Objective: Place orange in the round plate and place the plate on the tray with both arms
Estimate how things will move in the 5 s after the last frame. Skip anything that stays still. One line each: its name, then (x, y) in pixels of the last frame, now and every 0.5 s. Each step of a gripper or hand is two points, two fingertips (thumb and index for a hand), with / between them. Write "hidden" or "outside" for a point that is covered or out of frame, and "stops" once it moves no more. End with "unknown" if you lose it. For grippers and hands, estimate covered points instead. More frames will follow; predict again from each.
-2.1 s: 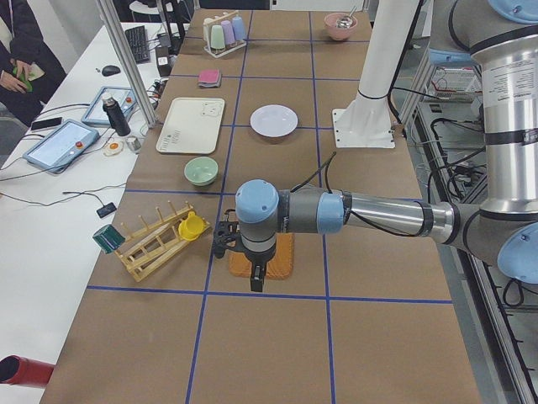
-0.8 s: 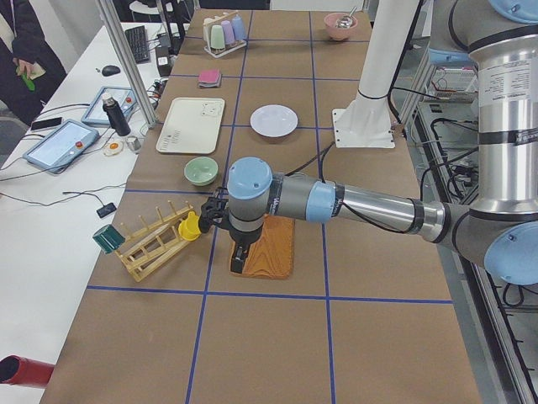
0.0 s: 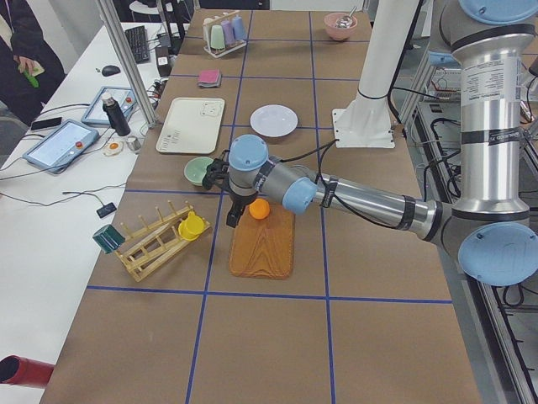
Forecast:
orange: (260, 209) (260, 209) (260, 209) (260, 209) (260, 209) (260, 209) (260, 209) (259, 175) (261, 143) (268, 131) (275, 120)
human hand on the left: (24, 62)/(20, 72) (19, 64)/(19, 74) (16, 66)/(17, 75) (14, 68)/(14, 77) (14, 70)/(14, 78) (14, 71)/(14, 79) (14, 73)/(14, 80) stops
human hand on the right: (27, 66)/(31, 73) (15, 59)/(20, 66) (7, 55)/(13, 61) (6, 58)/(13, 63) (6, 60)/(12, 65) (5, 62)/(12, 67) (5, 64)/(12, 69) stops
robot's left gripper: (235, 223)/(247, 199) (247, 214)/(253, 192) (259, 210)/(263, 190) (260, 213)/(265, 194) (254, 216)/(259, 198) (253, 219)/(258, 201) (254, 218)/(259, 201) (255, 193)/(259, 178) (255, 145)/(257, 132) (262, 124)/(261, 112) (271, 124)/(270, 114)

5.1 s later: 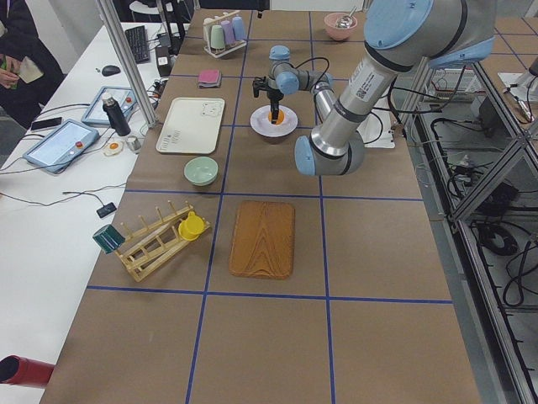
robot's left gripper: (273, 125)/(273, 115) (275, 126)/(274, 116) (267, 127)/(267, 114) (242, 147)/(247, 133) (216, 192)/(229, 175) (215, 254)/(230, 230) (226, 269)/(237, 241) (228, 271)/(240, 244) stops
robot's right gripper: (261, 20)/(261, 13) (261, 21)/(261, 14) (260, 27)/(260, 23) (259, 34)/(264, 34) (265, 51)/(271, 54) (281, 67)/(288, 73) (291, 91)/(297, 97) (290, 103)/(295, 107) (281, 109)/(286, 112) (280, 112)/(284, 114) (279, 111)/(280, 111)

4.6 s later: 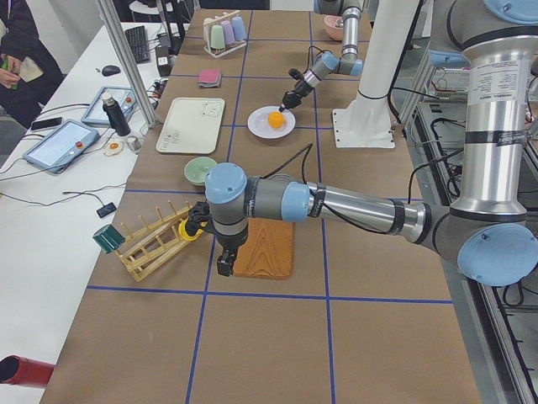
orange: (276, 120) (271, 119) (257, 114) (228, 112) (199, 112) (193, 116) (187, 120) stops
round white plate: (272, 122) (268, 121) (261, 112) (234, 107) (205, 106) (200, 112) (195, 117) stops
human hand on the left: (19, 77)/(18, 82) (19, 77)/(18, 82) (19, 77)/(18, 82) (18, 77)/(17, 83) (18, 77)/(17, 83) (17, 77)/(17, 83) (17, 77)/(17, 83) (14, 72)/(15, 79) (12, 68)/(13, 75) (10, 65)/(12, 72) outside
robot's left gripper: (229, 272)/(241, 244) (229, 271)/(241, 244) (230, 271)/(242, 243) (234, 269)/(245, 241) (241, 274)/(251, 246) (241, 273)/(252, 245) (241, 271)/(252, 243) (242, 273)/(252, 245) (242, 275)/(252, 246) (246, 282)/(255, 253) (256, 291)/(264, 261)
robot's right gripper: (280, 112)/(283, 114) (278, 110)/(279, 110) (272, 98)/(272, 99) (250, 91)/(251, 92) (219, 94)/(219, 94) (205, 102)/(206, 103) (209, 101)/(216, 105) (222, 93)/(231, 92) (222, 61)/(228, 53) (233, 26)/(233, 17) (251, 4)/outside

